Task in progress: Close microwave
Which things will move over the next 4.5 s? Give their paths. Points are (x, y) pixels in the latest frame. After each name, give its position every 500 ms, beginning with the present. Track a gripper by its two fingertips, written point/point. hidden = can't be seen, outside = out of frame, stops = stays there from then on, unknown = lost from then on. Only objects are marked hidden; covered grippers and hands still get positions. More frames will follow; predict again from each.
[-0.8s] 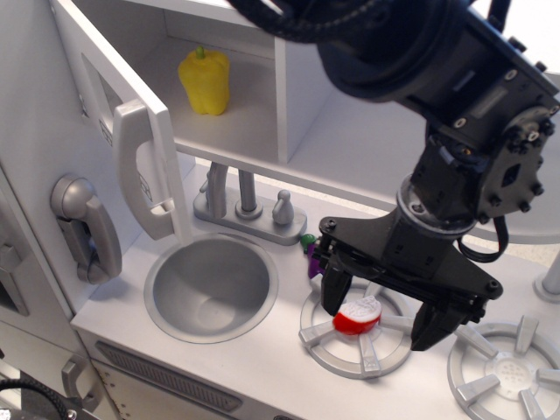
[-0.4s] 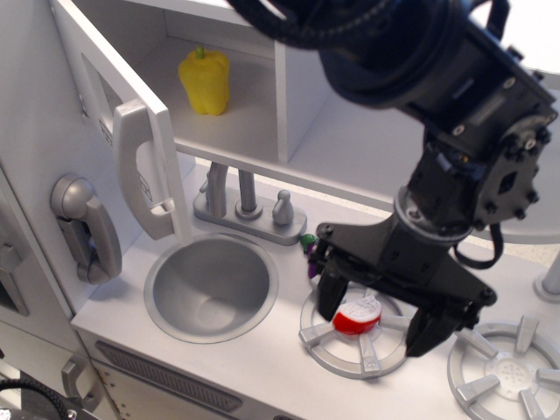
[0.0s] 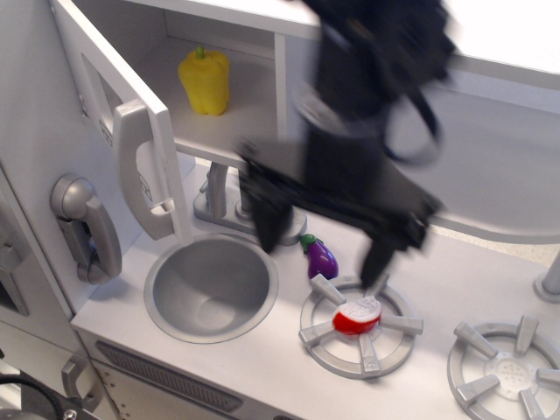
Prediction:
white microwave door: (118, 110) (119, 110) (123, 109) (126, 108) (134, 104) (155, 92) (164, 87) (166, 84) (169, 82) (172, 79)
black robot gripper: (268, 251)/(367, 288) (172, 192)/(258, 220) (151, 176)/(230, 200) (130, 160)/(202, 179) (130, 145)/(197, 163) (183, 155)/(250, 172) (246, 163)/(312, 184) (253, 133)/(318, 152) (260, 116)/(325, 136) (269, 111)/(332, 130)

